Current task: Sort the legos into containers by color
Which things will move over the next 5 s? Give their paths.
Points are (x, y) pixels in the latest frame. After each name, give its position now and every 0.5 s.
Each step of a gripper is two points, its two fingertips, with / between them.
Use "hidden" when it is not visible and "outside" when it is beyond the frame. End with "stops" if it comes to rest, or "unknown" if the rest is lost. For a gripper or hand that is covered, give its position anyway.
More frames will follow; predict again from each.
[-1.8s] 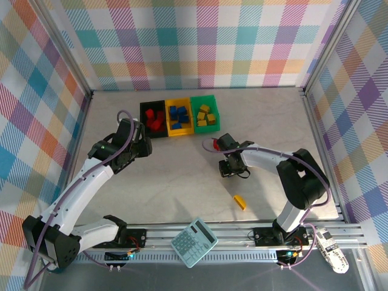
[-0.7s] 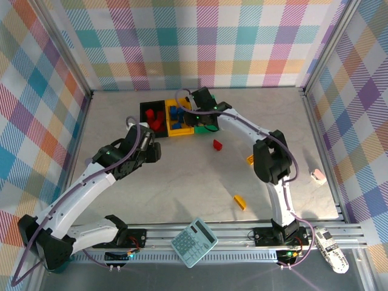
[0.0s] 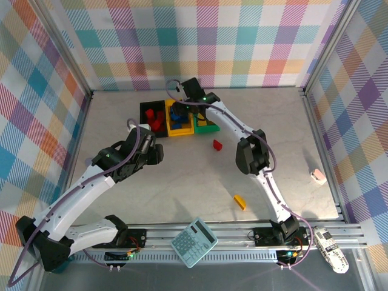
wide yellow lego brick: hidden hidden (253, 159) (253, 159) (253, 159) (251, 159) hidden hidden (208, 109) stops
robot's left gripper: (142, 151)/(158, 150) (164, 156)/(179, 157) (191, 161)/(205, 165) (195, 163)/(209, 167) (198, 165)/(212, 170) (196, 162)/(211, 168) (179, 156)/(195, 159) (157, 154)/(173, 154) (158, 156)/(174, 155) (175, 152)/(191, 151) (197, 147)/(213, 144)
robot's right gripper: (176, 109)/(186, 106) (208, 113)/(222, 110) (237, 143)/(253, 144) (245, 153)/(261, 157) (246, 156)/(260, 161) (247, 157)/(254, 159) (240, 148)/(245, 150) (216, 112)/(220, 112) (204, 105)/(214, 105) (218, 116)/(231, 116) (239, 136)/(251, 139)

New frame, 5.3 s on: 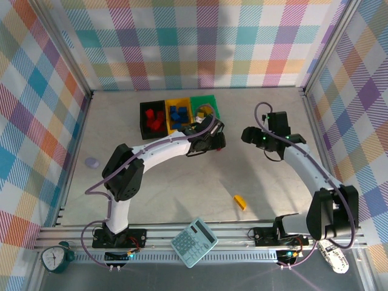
red lego brick: (217, 145) (217, 145) (217, 145) hidden hidden hidden hidden hidden (154, 115) stops
robot's left gripper: (205, 144)/(220, 142) (207, 144)/(222, 141) (210, 145)/(223, 142) (212, 146)/(220, 144) (213, 147)/(217, 146) (205, 147)/(209, 146) (166, 123)/(170, 122) (155, 109)/(159, 109) (153, 110)/(161, 109) (146, 113)/(156, 112) (142, 122)/(154, 119)
robot's right gripper: (245, 136)/(258, 141) (252, 135)/(266, 140) (253, 135)/(266, 141) (253, 135)/(267, 141) (254, 135)/(268, 141) (254, 136)/(268, 142) (249, 140)/(262, 145) (232, 163)/(245, 164) (230, 183)/(243, 183) (230, 192)/(245, 190) (235, 201)/(249, 200)

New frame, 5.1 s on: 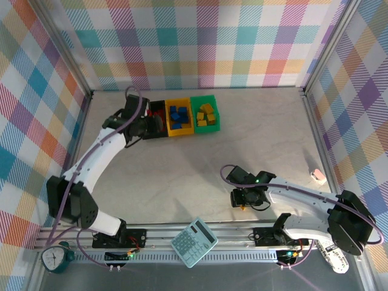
long yellow lego brick: (239, 202) (238, 202) hidden (206, 113) (208, 116) stops
robot's left gripper: (145, 127)/(158, 124) (154, 144)/(168, 142) (149, 147)/(163, 144) (144, 150)/(158, 148) (142, 150)/(157, 148) (141, 148)/(158, 146) (142, 127)/(165, 126) (134, 115)/(161, 114) (106, 128)/(131, 121) (108, 140)/(131, 133) (111, 148)/(132, 142)
robot's right gripper: (236, 202)/(248, 201) (236, 200)/(241, 199) (216, 153)/(220, 152) (202, 109)/(205, 108) (199, 107)/(206, 105) (201, 109)/(212, 107) (211, 103)/(226, 100) (237, 125)/(259, 124) (259, 125)/(281, 130) (271, 130)/(293, 138) (272, 137)/(294, 142)

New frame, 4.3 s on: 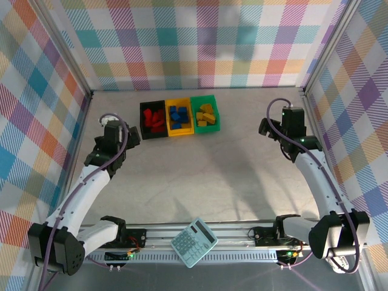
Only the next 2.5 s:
robot's left gripper: (106, 138)/(130, 131) (110, 144)/(132, 138) (114, 145)/(135, 140) (120, 141)/(141, 139) stops
robot's right gripper: (266, 125)/(288, 132) (275, 129)/(297, 137) (269, 134)/(292, 138) (262, 137)/(284, 139) (256, 142)/(275, 142) (255, 140)/(274, 139)

